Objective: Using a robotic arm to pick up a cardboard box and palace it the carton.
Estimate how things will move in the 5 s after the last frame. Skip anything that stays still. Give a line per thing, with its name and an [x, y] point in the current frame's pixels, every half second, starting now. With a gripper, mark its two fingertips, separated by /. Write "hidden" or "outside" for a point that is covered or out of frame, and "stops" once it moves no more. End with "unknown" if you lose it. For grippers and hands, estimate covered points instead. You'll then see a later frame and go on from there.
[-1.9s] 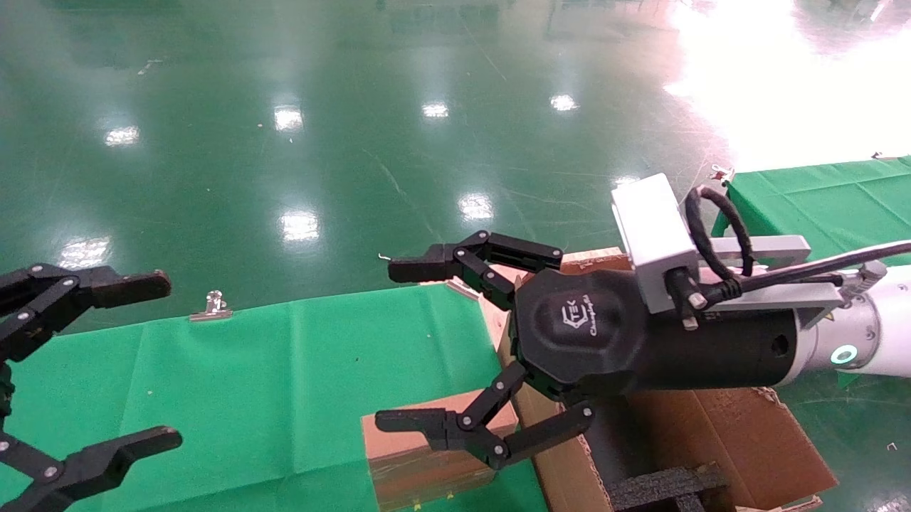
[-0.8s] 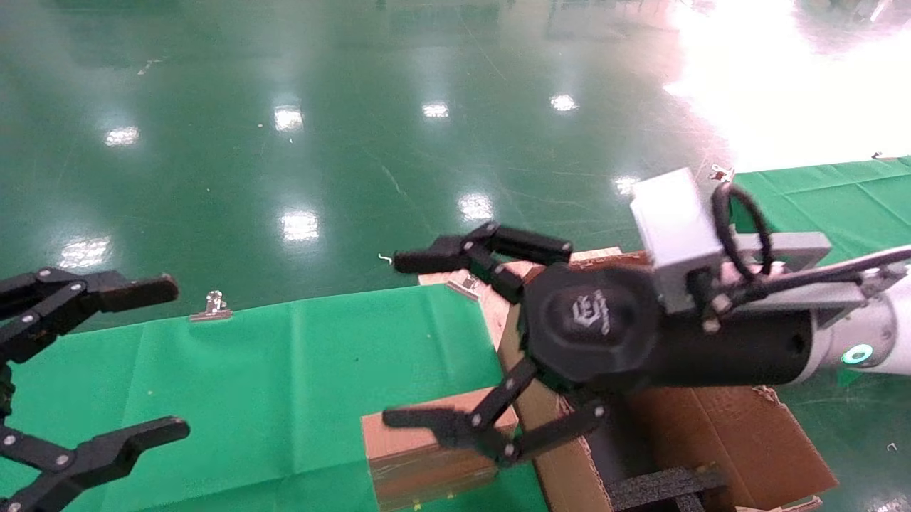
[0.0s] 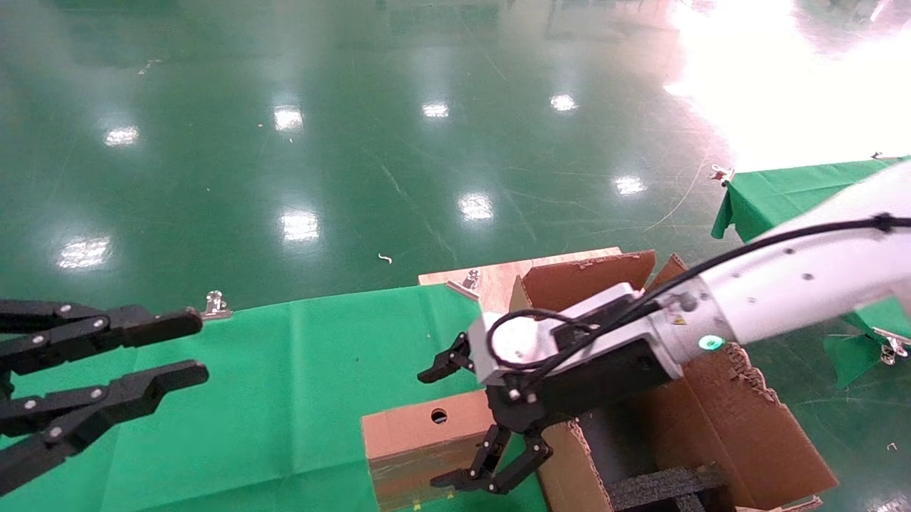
small brown cardboard box: [437, 448] [437, 448] [437, 448] [438, 453] [438, 457] [439, 420] [456, 313] [494, 246] [629, 260] [685, 310] [686, 317]
robot's left gripper: [100, 397]/[94, 342] [103, 375]/[102, 361] [103, 372]/[102, 363] [101, 390]/[97, 348] [88, 425]/[79, 324] [72, 449]/[62, 313] stops
robot's right gripper: [434, 479]/[421, 398] [458, 478]/[434, 408] [464, 479]/[436, 413] [462, 476]/[436, 416] [454, 468]/[437, 428] [448, 428]/[438, 404] [459, 293]/[452, 267] [499, 232]/[492, 205] [629, 247]/[624, 223] [693, 304]/[689, 280] [694, 312]/[691, 289]

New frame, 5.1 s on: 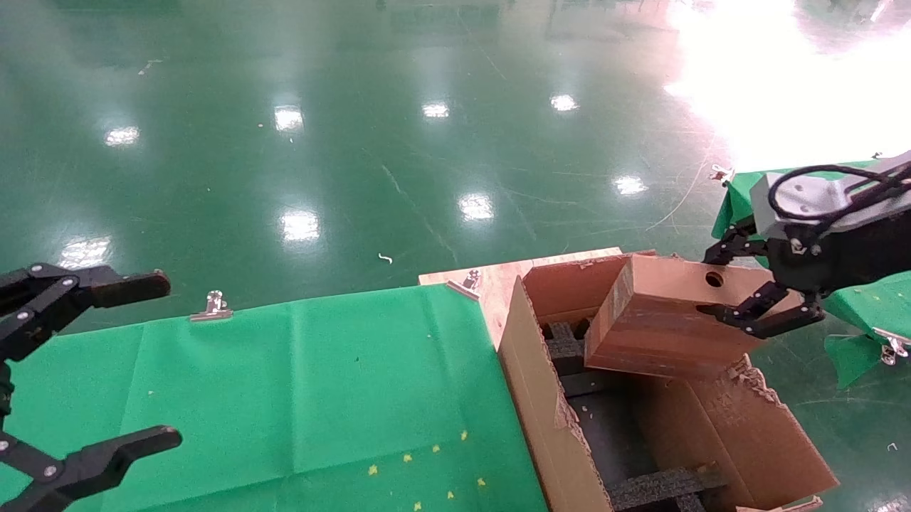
small brown cardboard box: [685, 316] [688, 363] [701, 369] [716, 364] [731, 359] [715, 381] [711, 377] [710, 367] [705, 375] [696, 391] [688, 402]
robot's right gripper: [692, 313]/[690, 291] [692, 343]/[700, 328] [729, 339]/[744, 330] [730, 333]/[746, 325] [730, 333]/[747, 328] [703, 362]/[719, 358] [701, 350]/[713, 346] [707, 338]/[720, 334] [709, 355]/[722, 352] [702, 372]/[715, 368] [690, 399]/[702, 395]

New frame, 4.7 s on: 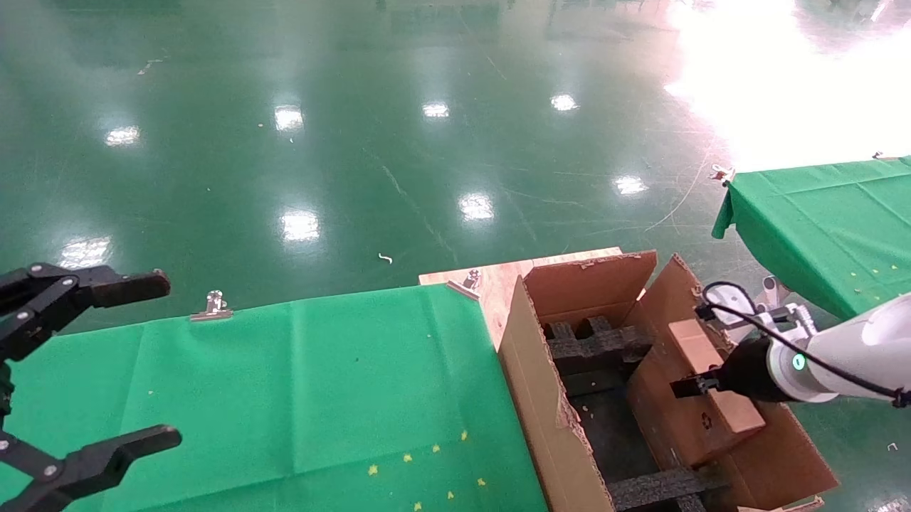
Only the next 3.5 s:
small brown cardboard box: [692, 397] [685, 406] [676, 411] [666, 413] [656, 416] stops
robot's right gripper: [696, 382]/[708, 378] [685, 406]/[697, 401] [678, 405]/[689, 401] [676, 404]/[690, 399] [673, 395]/[701, 385] [622, 310]/[665, 296] [555, 233]/[603, 219] [541, 246]/[587, 230]

